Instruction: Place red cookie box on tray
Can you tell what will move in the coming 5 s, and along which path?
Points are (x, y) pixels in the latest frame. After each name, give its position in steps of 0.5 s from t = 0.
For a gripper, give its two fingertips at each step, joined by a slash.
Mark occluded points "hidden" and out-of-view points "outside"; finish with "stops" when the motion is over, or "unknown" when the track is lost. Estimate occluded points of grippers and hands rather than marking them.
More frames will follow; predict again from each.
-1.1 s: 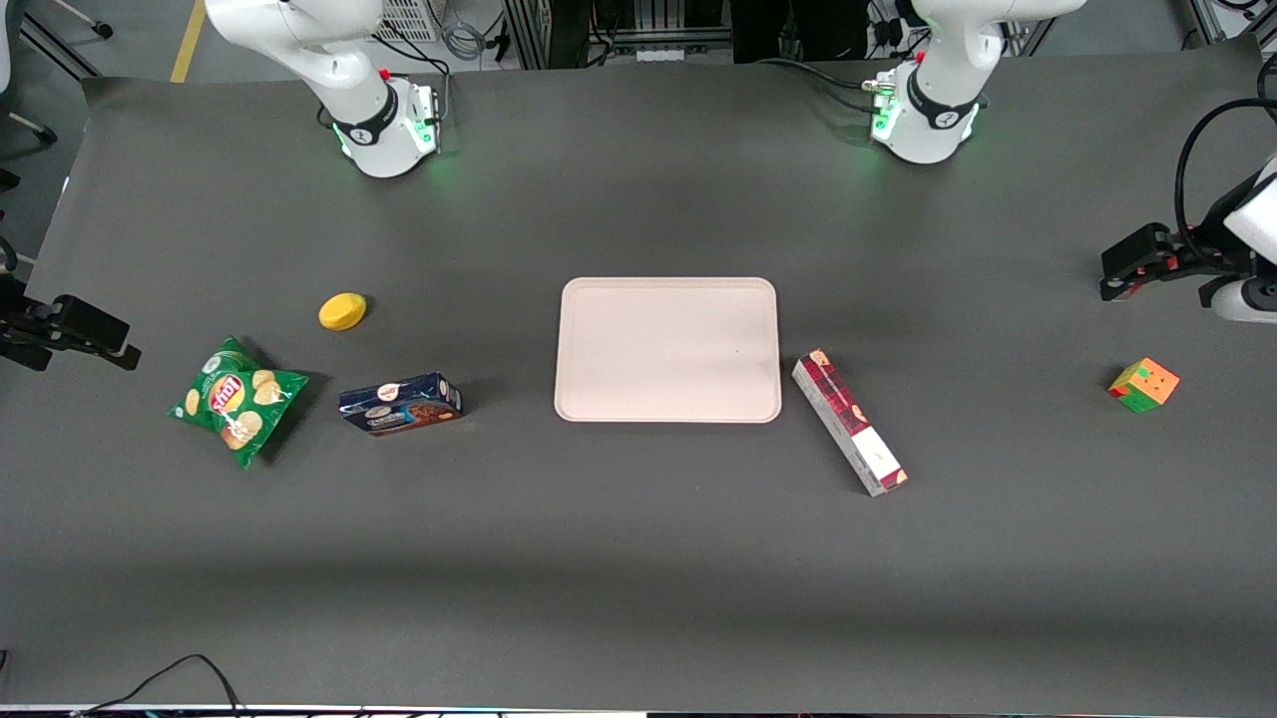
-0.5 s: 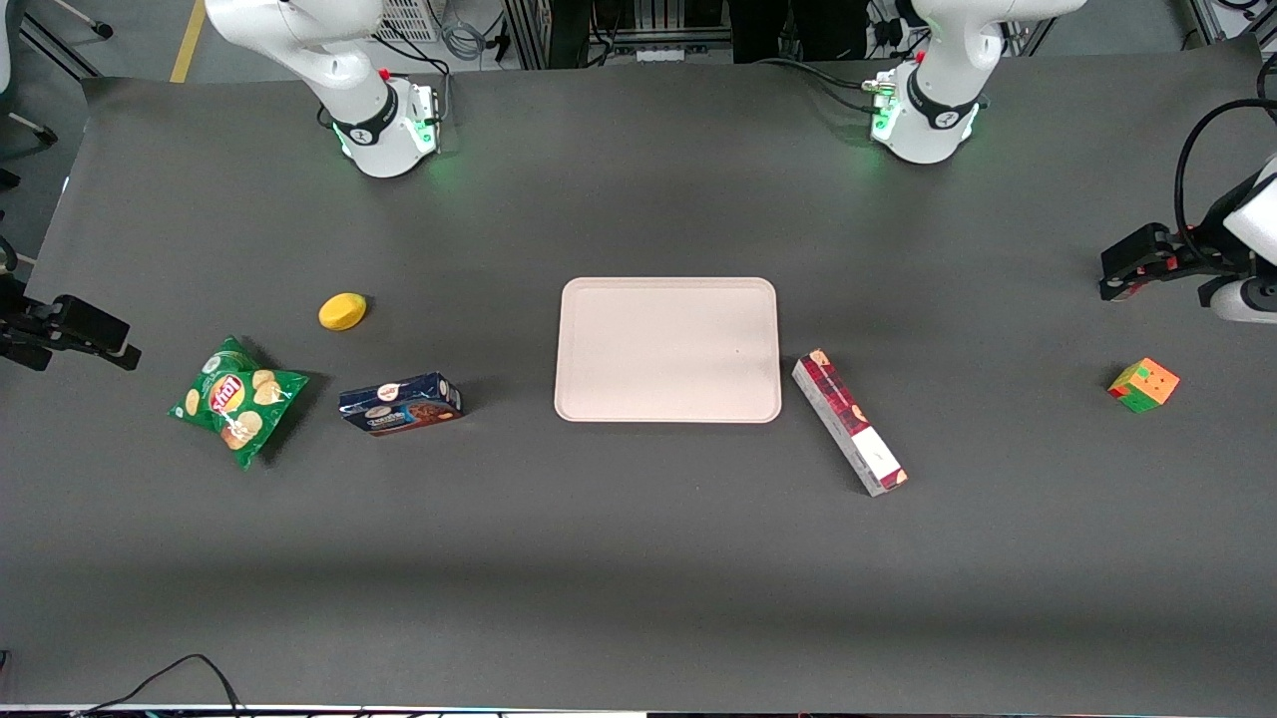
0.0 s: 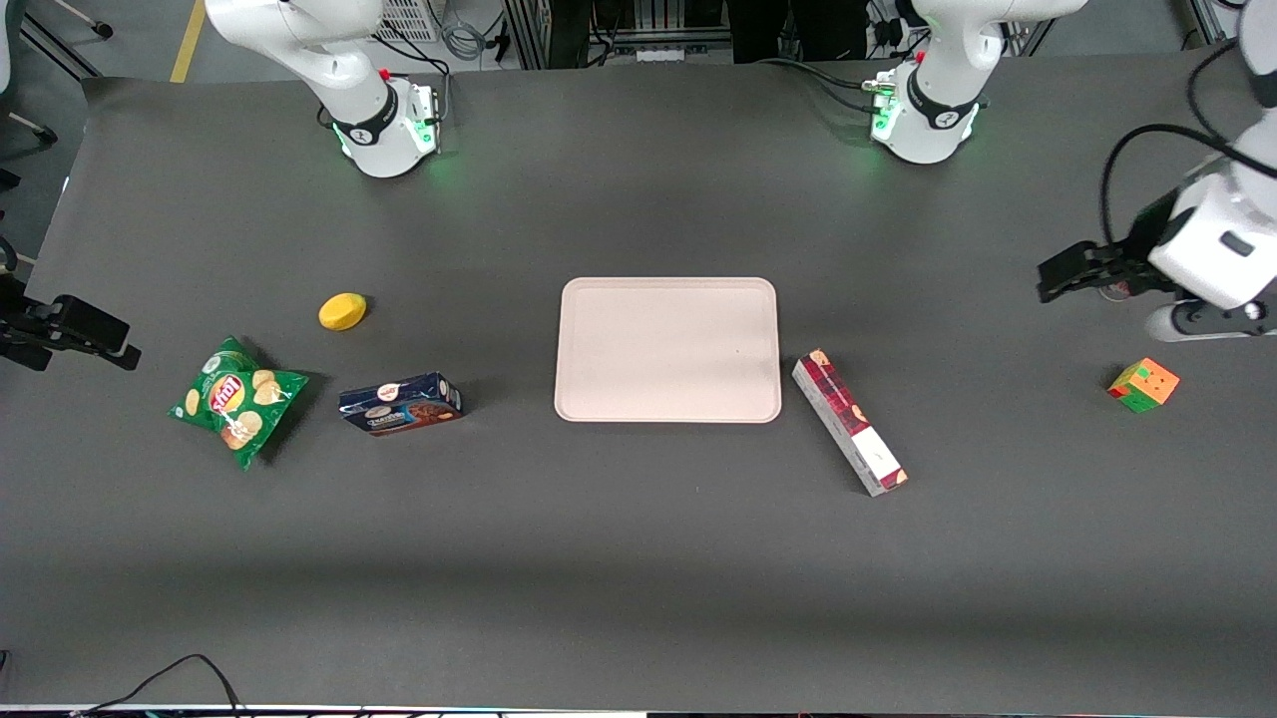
red cookie box: (850, 423) (850, 423) (850, 423) (850, 423) (850, 423) (850, 423) (850, 423) (848, 423) (861, 430) (883, 404) (821, 367)
gripper: (1044, 295)/(1125, 288) (955, 313)/(1022, 286) (890, 352)/(945, 325) (851, 385)/(898, 361) (836, 415)/(881, 388) (828, 441)/(869, 411) (826, 439)/(866, 411) (835, 432)/(849, 422) (849, 439)/(861, 431) (866, 412)/(882, 403) (824, 374)/(842, 370)

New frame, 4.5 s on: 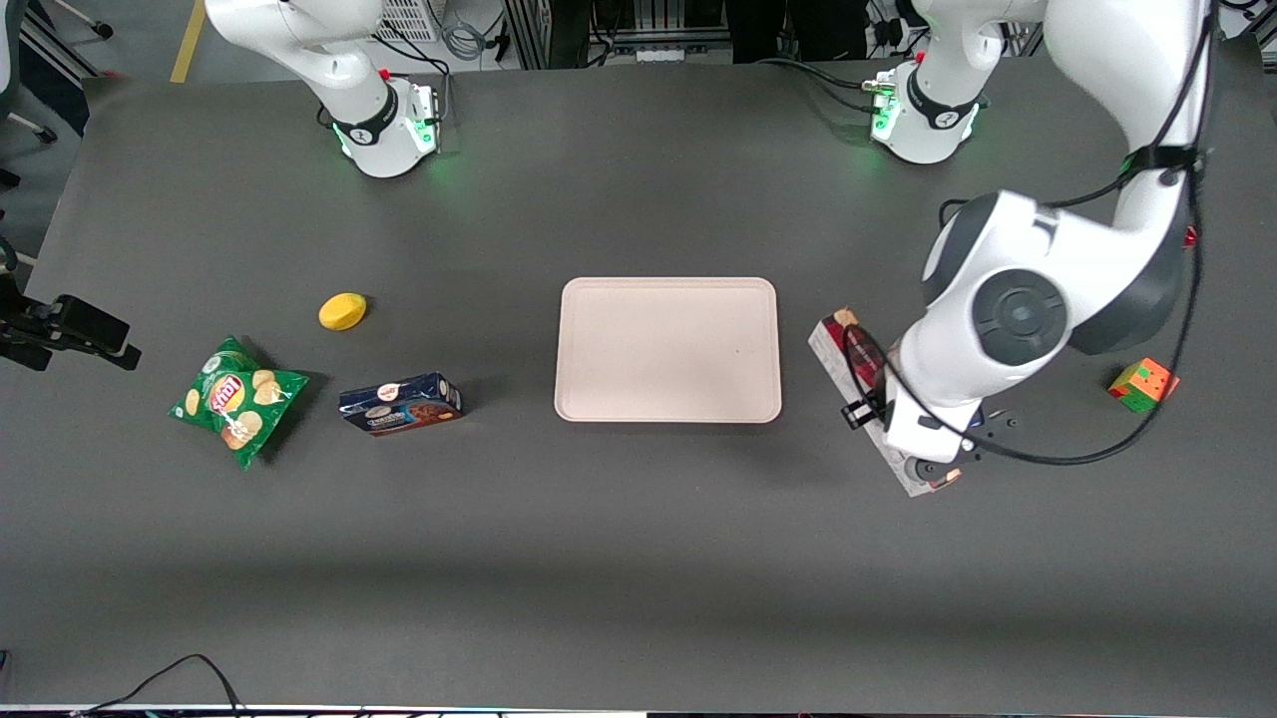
red cookie box: (884, 403) (818, 366) (761, 339) (742, 345) stops
gripper: (866, 411)/(883, 402) (818, 372)/(836, 368) (740, 347)/(757, 346) (731, 345)/(747, 345) (728, 346)/(743, 345) (726, 348)/(747, 347) (712, 346)/(763, 343) (732, 357)/(787, 354) (786, 318)/(857, 317) (937, 316)/(1018, 314) (1015, 316)/(1095, 312)

